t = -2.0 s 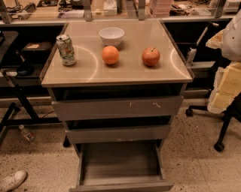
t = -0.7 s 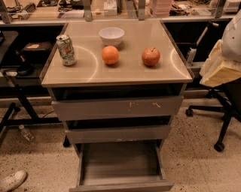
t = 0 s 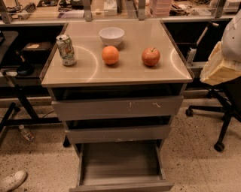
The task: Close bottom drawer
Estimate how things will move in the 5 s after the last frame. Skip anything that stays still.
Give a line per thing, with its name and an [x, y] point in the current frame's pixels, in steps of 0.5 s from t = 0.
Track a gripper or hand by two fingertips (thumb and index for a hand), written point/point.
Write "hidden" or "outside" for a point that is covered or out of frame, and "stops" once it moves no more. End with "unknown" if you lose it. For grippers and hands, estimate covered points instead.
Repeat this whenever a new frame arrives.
robot gripper with yellow fingers: [201, 77]/[203, 81] [199, 86]/[201, 90] [191, 113]/[193, 117] [181, 148]/[183, 151] [178, 164]/[180, 167] [175, 173]/[178, 176] [169, 189]/[171, 190] [167, 190]/[170, 190] [165, 190]/[167, 190] [159, 190]/[162, 190] [154, 190]/[156, 190]
human hand: outside outside [4, 135]/[9, 144] outside outside outside outside outside outside [1, 135]/[5, 141] outside

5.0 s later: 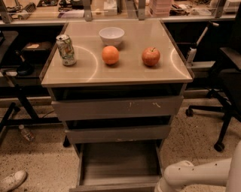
gray wooden drawer: [121, 167] [121, 167] [121, 167] [121, 167] [121, 167] [121, 167] [121, 167] [121, 166] [121, 165] [120, 162] [120, 157]
robot gripper with yellow fingers: [154, 190]/[156, 190] [154, 190]/[156, 190] [152, 190]/[154, 190] [149, 190]/[152, 190] [146, 190]/[149, 190] [144, 190]/[146, 190] [142, 190]/[144, 190] [141, 190]/[143, 190] [141, 190]/[143, 190] [142, 185]/[142, 190] [143, 181]/[140, 190]

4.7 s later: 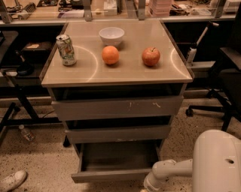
gray wooden drawer: [120, 158] [120, 156] [120, 155] [120, 155] [120, 155] [120, 155] [120, 155] [120, 155] [120, 155] [119, 152] [119, 143]
robot gripper with yellow fingers: [143, 179]/[140, 190] [142, 181]/[140, 190] [141, 184]/[140, 190] [140, 188]/[141, 190] [138, 186]/[140, 189] [136, 181]/[138, 184] [134, 176]/[136, 179] [131, 173]/[133, 176] [131, 173]/[134, 176] [133, 169]/[133, 178] [136, 160]/[131, 186]

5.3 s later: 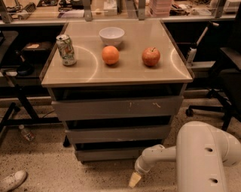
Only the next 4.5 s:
robot gripper with yellow fingers: [136, 160]/[131, 187] [135, 166]/[131, 182] [132, 173]/[133, 176] [130, 169]/[132, 172] [129, 165]/[131, 167] [128, 160]/[130, 162] [128, 159]/[130, 161] [128, 159]/[130, 161] [130, 155]/[128, 167] [131, 151]/[125, 174]

